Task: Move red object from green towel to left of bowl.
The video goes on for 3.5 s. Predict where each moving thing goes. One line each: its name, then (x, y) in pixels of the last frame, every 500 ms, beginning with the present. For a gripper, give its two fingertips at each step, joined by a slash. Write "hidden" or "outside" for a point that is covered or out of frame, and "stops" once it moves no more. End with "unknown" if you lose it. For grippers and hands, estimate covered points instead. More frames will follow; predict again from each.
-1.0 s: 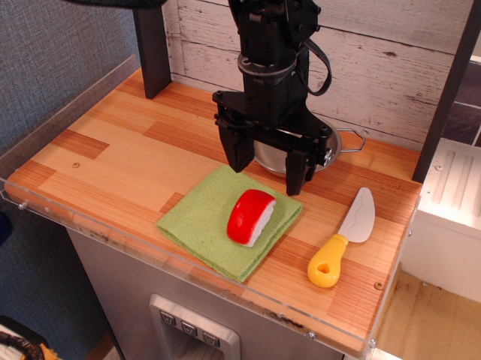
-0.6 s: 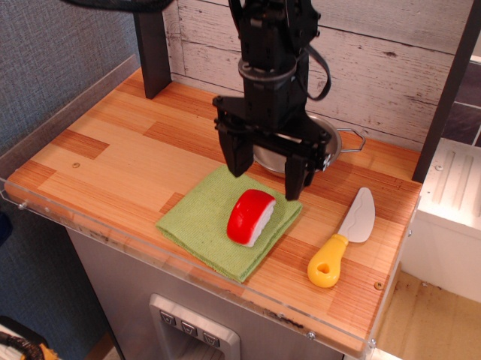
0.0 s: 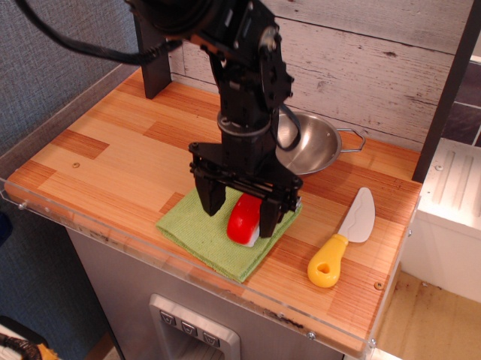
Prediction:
red and white toy sushi: (251, 218) (259, 222) (241, 171) (204, 123) (203, 127) stops
black robot gripper: (211, 214)/(265, 236) (236, 221)/(278, 241) (224, 172)/(265, 187) (190, 126)/(224, 136) (187, 131)/(219, 140) (177, 115)/(220, 125) (161, 87)/(211, 97) (185, 128)/(233, 140)

